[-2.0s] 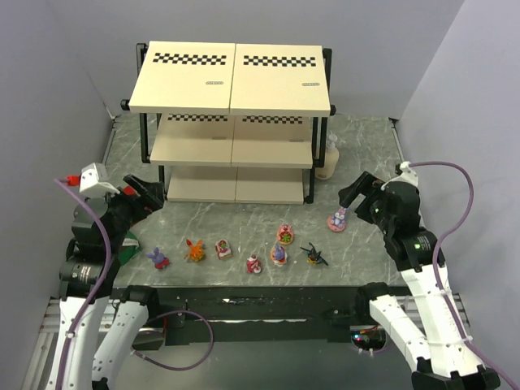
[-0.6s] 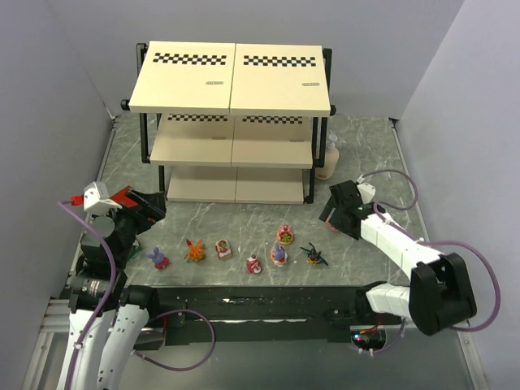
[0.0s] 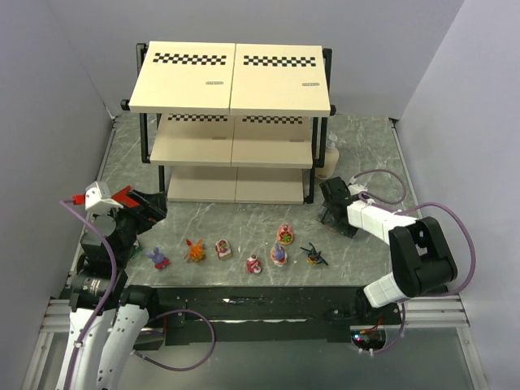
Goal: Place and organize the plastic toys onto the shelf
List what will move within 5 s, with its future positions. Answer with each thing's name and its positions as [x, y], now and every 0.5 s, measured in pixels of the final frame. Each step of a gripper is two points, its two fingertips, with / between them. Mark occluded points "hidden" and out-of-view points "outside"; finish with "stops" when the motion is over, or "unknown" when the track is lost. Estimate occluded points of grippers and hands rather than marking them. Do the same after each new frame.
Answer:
purple bunny on pink donut: [337, 219] [336, 219] [336, 216] hidden [324, 153] [323, 93] hidden hidden hidden hidden [298, 71]
robot's right gripper: [325, 222]/[346, 233] [325, 218]/[343, 228] [329, 216]/[344, 225] [325, 202]/[343, 208] [310, 169]/[330, 170] [303, 92]/[328, 93] [289, 91]/[313, 89] [290, 85]/[314, 85] [292, 84]/[315, 84] [292, 81]/[315, 82] [284, 82]/[308, 80]

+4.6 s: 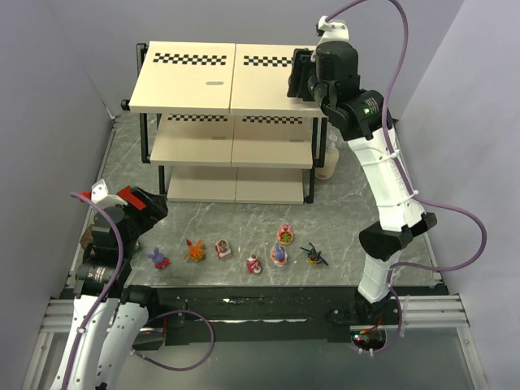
robot's left gripper: [140, 211]/[162, 196] [139, 211]/[162, 196] [139, 211]/[162, 196] [138, 211]/[161, 196] [139, 211]/[161, 196] [139, 212]/[161, 196] [139, 211]/[162, 196] [145, 210]/[167, 197] [168, 209]/[190, 199] [216, 216]/[237, 216] [198, 207]/[223, 204]
robot's right gripper: [291, 81]/[314, 81] [283, 83]/[308, 80] [285, 83]/[307, 81] [287, 88]/[310, 88] [290, 94]/[314, 94] [282, 95]/[317, 94] [311, 100]/[350, 98] [307, 174]/[336, 164] [282, 239]/[305, 226] [277, 243]/[297, 234] [272, 249]/[282, 245]

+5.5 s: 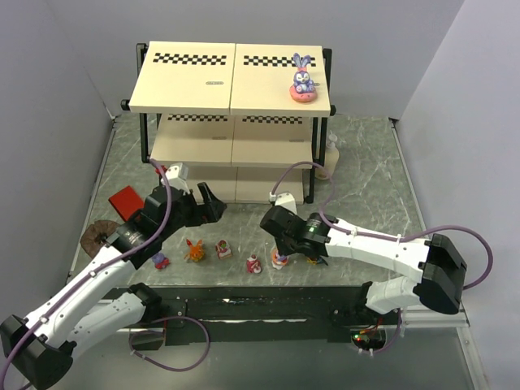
purple bunny in sundae cup: [279, 257] [282, 250] [285, 246] [288, 251] [288, 251] [283, 243] [263, 189] [238, 102] hidden hidden hidden
robot's left gripper: [200, 208]/[225, 205] [246, 228]/[263, 243] [263, 235]/[278, 260] [277, 244]/[289, 270] [284, 245]/[293, 266] [285, 244]/[292, 260] [267, 192]/[283, 201] [237, 92]/[259, 91] [237, 80]/[258, 80] [222, 72]/[243, 74] [215, 73]/[235, 75]
robot's right gripper: [283, 245]/[283, 245] [287, 223]/[287, 223] [290, 235]/[290, 235] [292, 238]/[292, 238] [291, 238]/[291, 238] [285, 238]/[306, 226] [307, 216]/[332, 207] [294, 235]/[320, 225] [283, 248]/[306, 239] stops

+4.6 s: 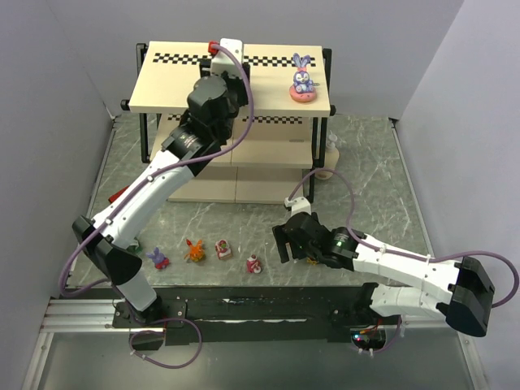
purple bunny in sundae cup: hidden hidden hidden [230, 74] [236, 75] [242, 76] [241, 76] [234, 75] [229, 75] stops
robot's left gripper: [219, 71]/[240, 74] [216, 73]/[236, 75] [220, 74]/[240, 76] [227, 74]/[246, 77] [237, 75]/[257, 78] [235, 75]/[255, 78] [232, 76]/[252, 79] [226, 77]/[246, 79] [221, 77]/[241, 79] [217, 82]/[246, 86] [211, 84]/[246, 90]

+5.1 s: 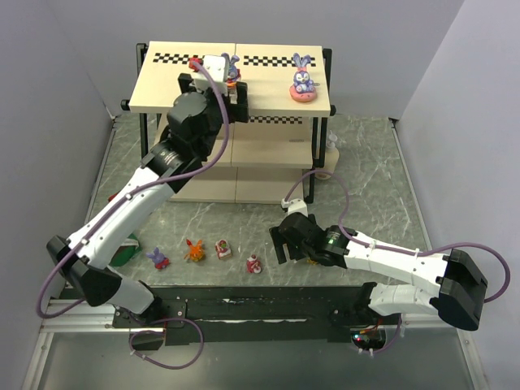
small purple bunny on red base: [158, 259] [158, 259] [158, 259] [158, 259] [158, 259] [159, 259] [165, 252] [199, 229] [237, 217] [256, 217] [258, 218]
robot's left gripper: [209, 86]/[244, 91] [181, 90]/[219, 94] [111, 137]/[146, 133] [86, 184]/[118, 178] [95, 191]/[129, 186] [105, 192]/[140, 188] [107, 191]/[142, 188] [137, 190]/[168, 188] [203, 200]/[227, 205] [230, 205]/[251, 216] [245, 213]/[263, 230]
robot's right gripper: [278, 252]/[303, 243] [278, 252]/[302, 243] [255, 245]/[275, 234] [172, 256]/[185, 236] [158, 270]/[167, 248] [151, 260]/[154, 250] [160, 247]/[160, 246] [181, 207]/[182, 206] [245, 204]/[247, 203] [259, 205]/[261, 204] [263, 203]/[264, 202]

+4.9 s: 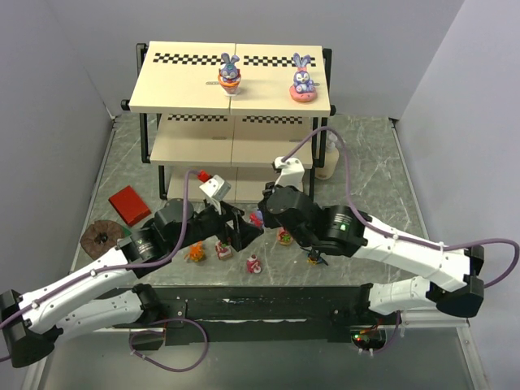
small purple bunny on red base: [258, 218] [259, 217] [260, 226] [253, 250] [248, 267] [248, 271] [249, 272] [250, 259] [248, 203] [250, 190] [253, 180]
robot's left gripper: [244, 213]/[262, 229] [256, 209]/[269, 222] [263, 221]/[270, 230] [258, 250]/[255, 265] [256, 268]/[249, 284] [256, 270]/[249, 286] [257, 272]/[248, 288] [264, 239]/[258, 275] [224, 189]/[244, 211] [234, 187]/[261, 200] [237, 178]/[263, 192]
robot's right gripper: [262, 203]/[263, 203] [262, 206]/[264, 205] [263, 211]/[288, 201] [264, 257]/[268, 220] [250, 276]/[243, 245] [250, 275]/[246, 260] [244, 272]/[244, 272] [246, 258]/[246, 257] [245, 193]/[246, 192] [257, 165]/[259, 165] [257, 168]/[259, 168]

